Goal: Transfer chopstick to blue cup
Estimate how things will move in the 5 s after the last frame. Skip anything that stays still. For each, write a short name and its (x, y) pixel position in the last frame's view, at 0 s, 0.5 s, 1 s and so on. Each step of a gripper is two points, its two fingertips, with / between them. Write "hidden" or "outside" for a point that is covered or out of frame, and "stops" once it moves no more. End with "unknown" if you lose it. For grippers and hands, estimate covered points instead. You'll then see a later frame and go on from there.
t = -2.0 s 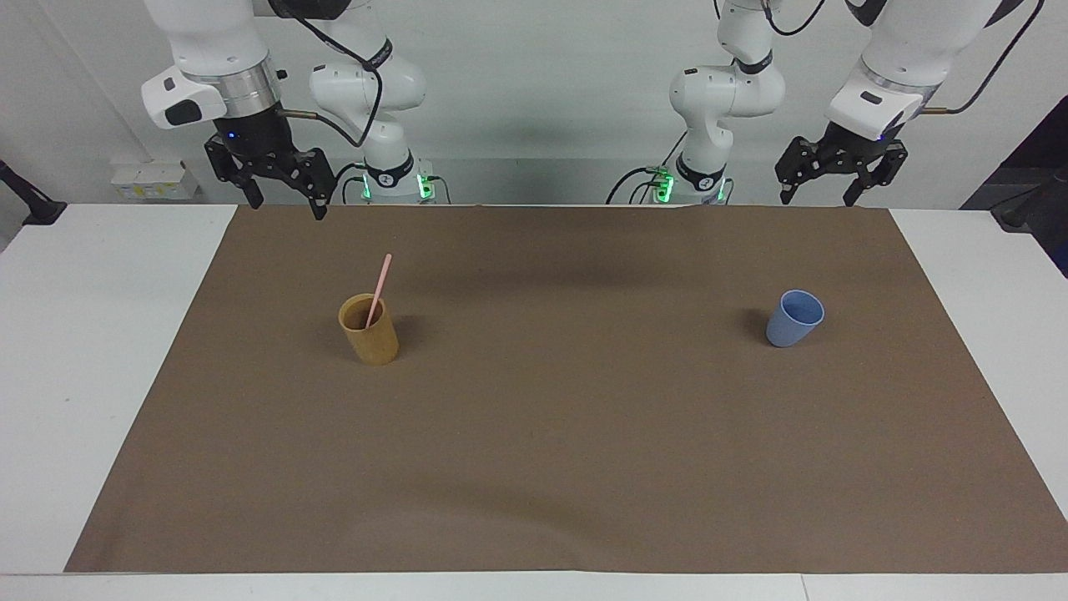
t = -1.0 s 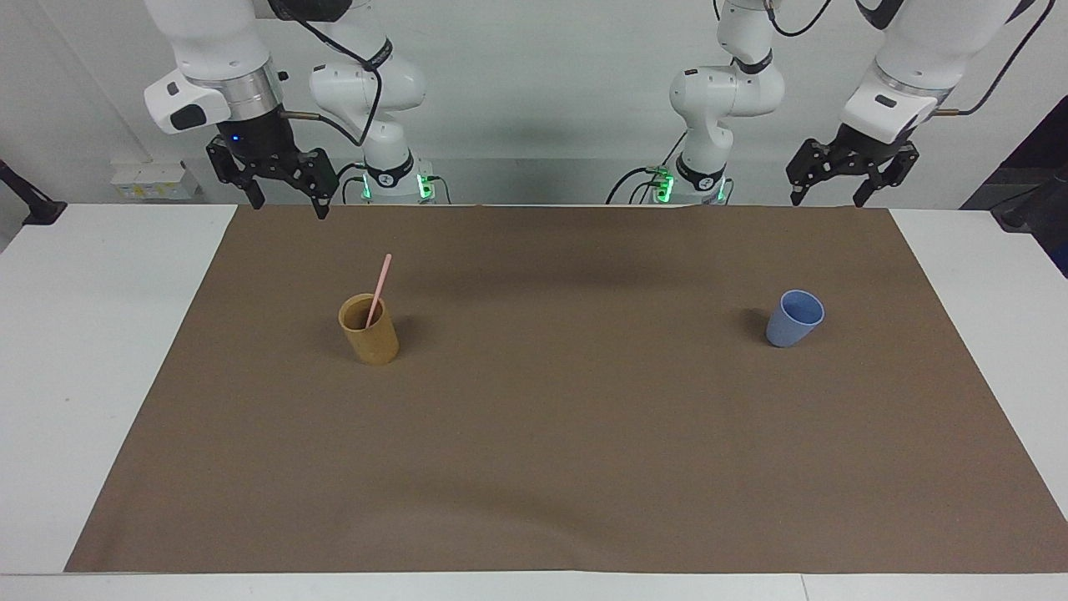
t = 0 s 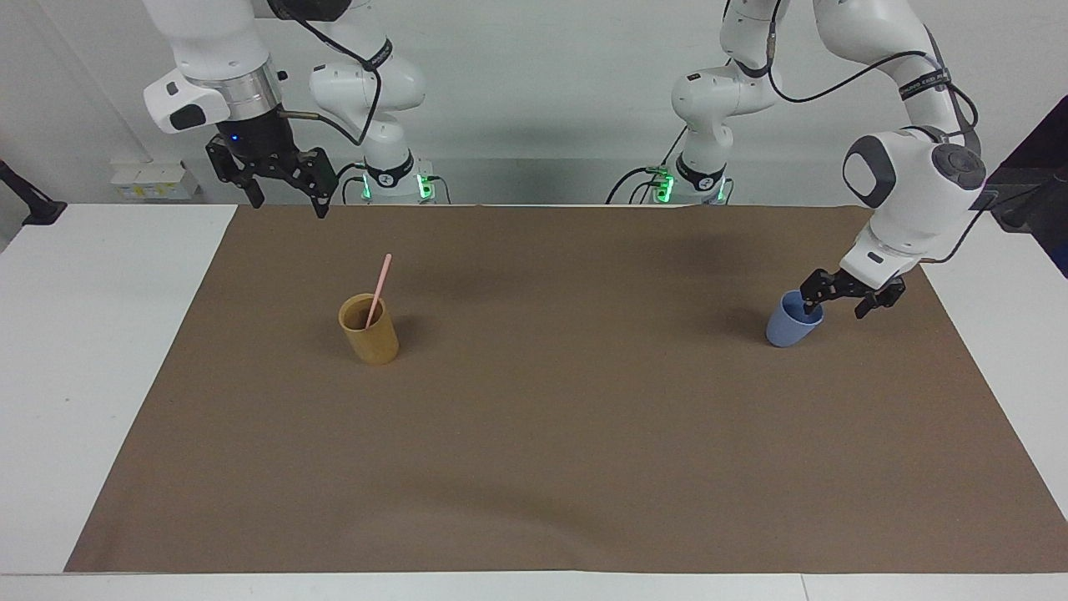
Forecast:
blue cup: (794, 317) (794, 317) (796, 323) (781, 324) (694, 317) (609, 308) (614, 321) stops
robot's left gripper: (811, 311)/(858, 314) (811, 316)/(850, 319) (819, 325)/(826, 326) (816, 325)/(819, 326) (702, 313)/(705, 313) (628, 305)/(631, 305) (632, 318)/(635, 318) (623, 318)/(644, 317) (635, 296)/(682, 295) (743, 247)/(797, 249) (799, 225)/(857, 225)
robot's right gripper: (261, 204)/(321, 213) (262, 206)/(321, 215) (263, 207)/(323, 216) (263, 207)/(323, 216) (263, 207)/(323, 216) (265, 210)/(325, 219) (286, 221)/(345, 228) (307, 242)/(363, 247) (354, 254)/(407, 258) (360, 259)/(408, 264) (374, 262)/(400, 265)

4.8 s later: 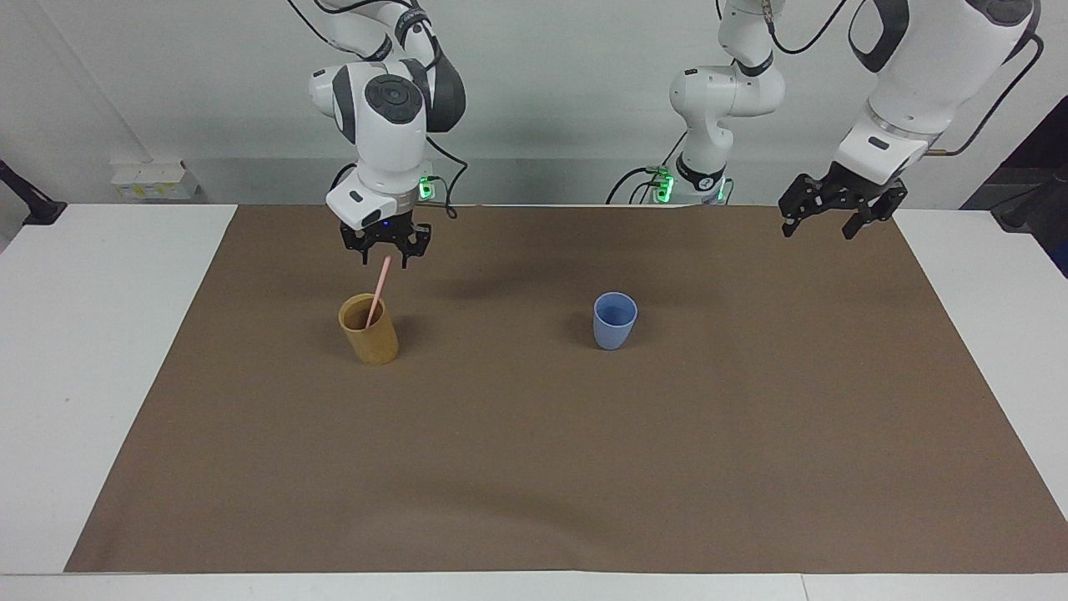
pink chopstick: (376, 300) (377, 300) (374, 299) (368, 295) (350, 283) (367, 254) (434, 215) (530, 216) (614, 240) (621, 255) (619, 277)
robot's left gripper: (790, 232)/(846, 233) (804, 223)/(861, 222) (815, 219)/(873, 220) stops
robot's right gripper: (367, 261)/(402, 265) (384, 264)/(389, 264) (380, 263)/(385, 264) (373, 252)/(378, 253) (346, 235)/(351, 236) (358, 207)/(363, 207) (429, 159)/(433, 160) (540, 148)/(544, 149) (624, 192)/(629, 193) (631, 204)/(635, 206) (629, 237)/(633, 240)

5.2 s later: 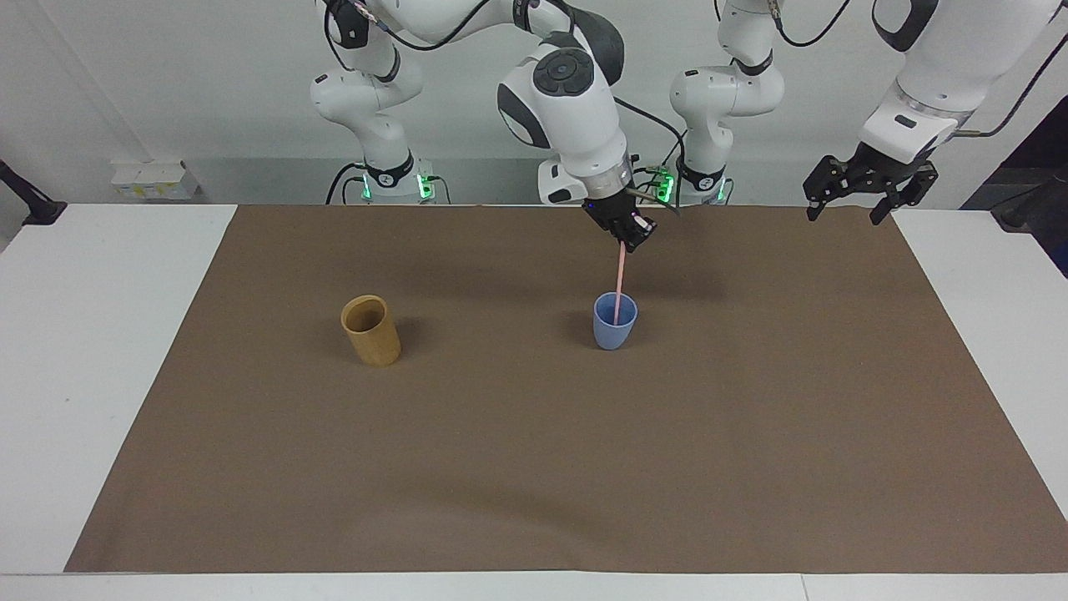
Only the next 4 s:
robot's right gripper: (627, 248)/(632, 250) (623, 264)/(628, 267) (616, 259)/(637, 270) (603, 247)/(644, 268) (509, 238)/(552, 255) (404, 208)/(456, 221) (330, 222)/(386, 231) (288, 214)/(347, 222) (279, 213)/(339, 220)

